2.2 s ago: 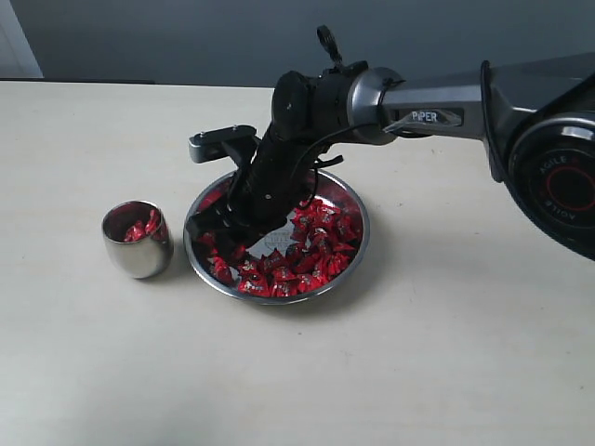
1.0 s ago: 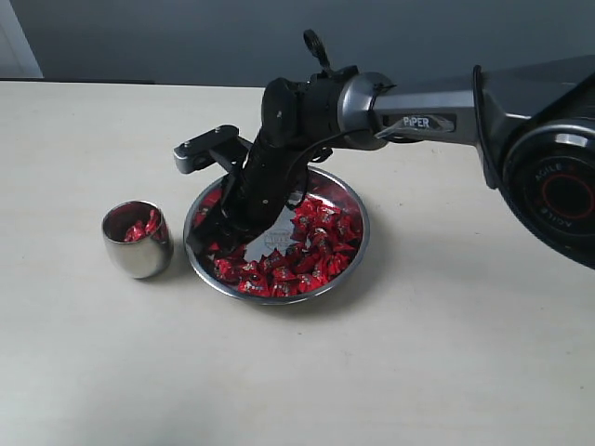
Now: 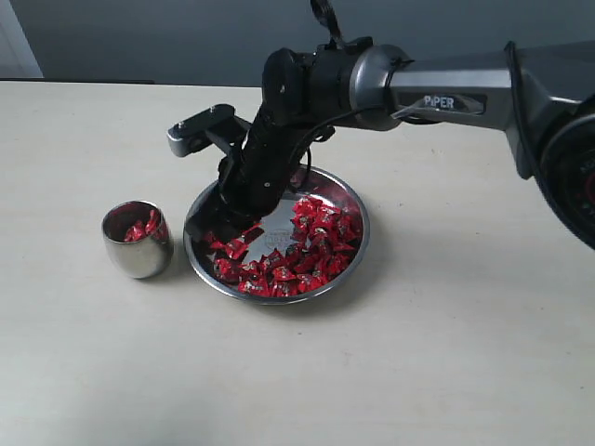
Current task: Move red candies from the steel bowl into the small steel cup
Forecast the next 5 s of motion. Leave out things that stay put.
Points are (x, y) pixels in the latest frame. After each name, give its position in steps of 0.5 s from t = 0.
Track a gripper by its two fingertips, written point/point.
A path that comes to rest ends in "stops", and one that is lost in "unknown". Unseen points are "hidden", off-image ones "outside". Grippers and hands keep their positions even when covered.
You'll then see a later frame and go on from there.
red wrapped candy: (234, 248) hidden hidden hidden hidden (131, 231) stops
robot's right gripper: (214, 238)/(227, 230) (215, 261)/(238, 245) (225, 248)/(226, 247) (171, 191)/(172, 190) (112, 228)/(136, 217) (219, 206)/(239, 193) (239, 227)/(258, 214) (232, 229)/(256, 211) (238, 239)/(256, 226) (250, 233)/(250, 233) (169, 189)/(170, 189)

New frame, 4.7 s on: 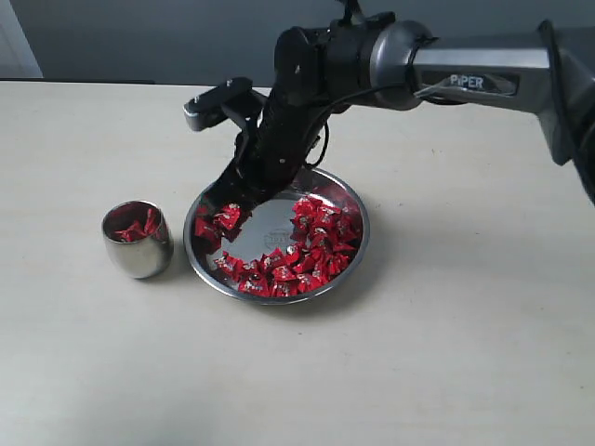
red wrapped candy: hidden (117, 169) hidden (134, 218) stops
red wrapped candy: (231, 215) (231, 215) (231, 215) (231, 215) (231, 215) (230, 215) (220, 217) (188, 209) (156, 201) (131, 198) (136, 216)
robot's right gripper: (241, 210)/(241, 210) (137, 191)/(138, 191) (124, 214)/(130, 211) (164, 216)/(187, 204) (223, 212)/(245, 202) (217, 206)/(246, 195) (220, 214)/(249, 206) (237, 216)/(237, 216) (217, 164)/(217, 164) (129, 193)/(129, 193) (122, 199)/(131, 196)

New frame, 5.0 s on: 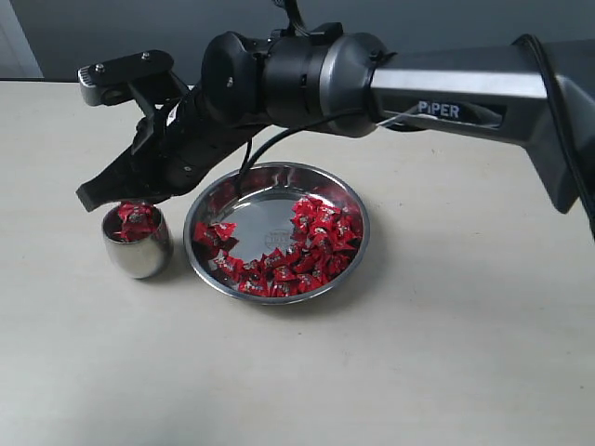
red wrapped candy: (221, 232) (221, 232) (221, 232) (221, 235) (219, 239) hidden hidden hidden hidden (117, 225) (117, 225)
robot's right gripper: (122, 199)/(131, 196) (154, 200)/(174, 191) (206, 237)/(225, 225) (203, 244)/(232, 225) (220, 236)/(225, 233) (227, 197)/(227, 196) (129, 190)/(130, 190) (119, 215)/(119, 215) (113, 231)/(129, 221) (197, 185)/(212, 178) (245, 230)/(256, 222)

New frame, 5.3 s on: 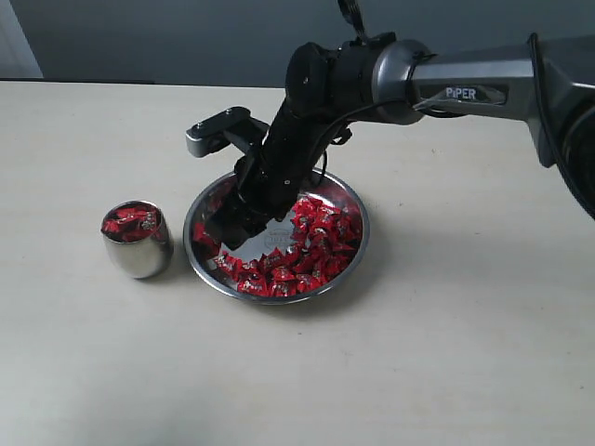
robot's right gripper: (222, 247)/(245, 230) (195, 221)/(226, 206) (217, 221)/(246, 205) (274, 217)/(303, 201) (277, 224)/(306, 208) (289, 232)/(301, 225) (262, 197)/(276, 192) (101, 202)/(118, 195) (114, 225)/(130, 217) (111, 226)/(133, 216) (113, 221)/(135, 211)

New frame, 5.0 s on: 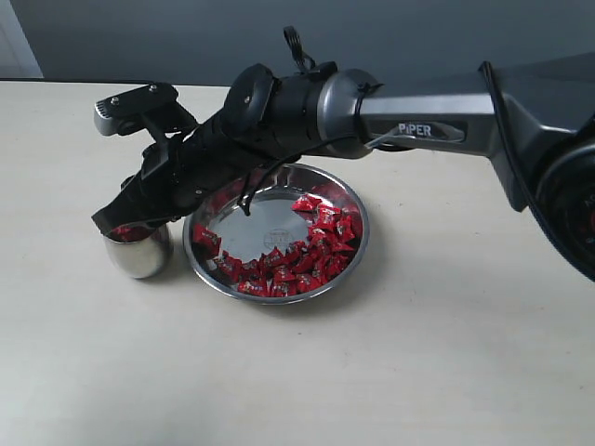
red wrapped candy: (295, 253) (295, 253) (295, 253) (295, 253) (295, 253) (295, 252) (295, 251) (258, 236) (198, 211) (138, 187) (133, 195)
robot's right gripper: (114, 221)/(135, 211) (120, 229)/(141, 218) (100, 213)/(122, 203) (114, 197)/(135, 188) (249, 209)/(263, 199) (270, 227)/(297, 205) (278, 254)/(306, 234) (277, 261)/(294, 251) (245, 206)/(252, 203) (130, 188)/(139, 185) (110, 194)/(120, 189)

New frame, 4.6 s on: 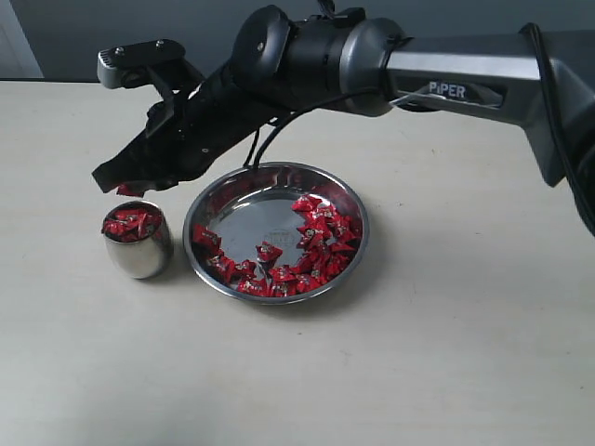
red wrapped candy: (130, 188) (133, 196) (136, 205) (138, 200) stops
robot's right gripper: (123, 188)/(132, 185) (108, 195)/(121, 189) (112, 196)/(132, 186) (229, 204)/(252, 191) (244, 247)/(271, 228) (247, 257)/(274, 238) (247, 257)/(274, 238) (250, 260)/(277, 241) (243, 258)/(272, 241) (244, 260)/(273, 243) (247, 253)/(277, 238)

